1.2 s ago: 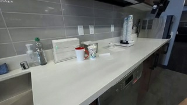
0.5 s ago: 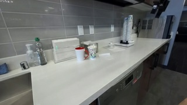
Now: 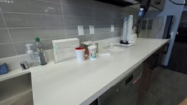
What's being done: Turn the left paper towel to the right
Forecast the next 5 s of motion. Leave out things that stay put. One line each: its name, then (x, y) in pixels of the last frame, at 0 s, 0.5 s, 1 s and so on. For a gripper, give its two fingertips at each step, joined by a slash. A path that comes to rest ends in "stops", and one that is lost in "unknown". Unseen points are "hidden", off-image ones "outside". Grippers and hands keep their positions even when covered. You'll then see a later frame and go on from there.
white paper towel: (105, 56) (105, 56) (105, 56) (105, 56) (105, 56) (105, 56) (105, 56) (105, 56) (106, 55) (106, 54) (106, 52)
gripper: (142, 18)/(140, 17) (125, 26)/(125, 28) (117, 35)/(117, 38) (112, 41)/(112, 45) (111, 41)/(111, 46) (108, 43)/(109, 47) (106, 47)/(106, 51) (105, 50)/(105, 54) (104, 53)/(104, 55) (104, 55)/(104, 55) (106, 50)/(106, 50)

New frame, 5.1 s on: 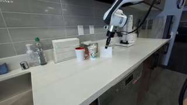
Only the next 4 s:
white paper towel: (106, 52) (107, 50) (108, 49) (111, 54) (113, 55) stops
gripper: (106, 49)/(106, 49) (105, 39)/(105, 39) (109, 46)/(109, 46) (113, 52)/(113, 52) (117, 52)/(116, 53) (119, 45)/(115, 48) (121, 40)/(116, 43) (129, 37)/(122, 39) (131, 36)/(124, 37)

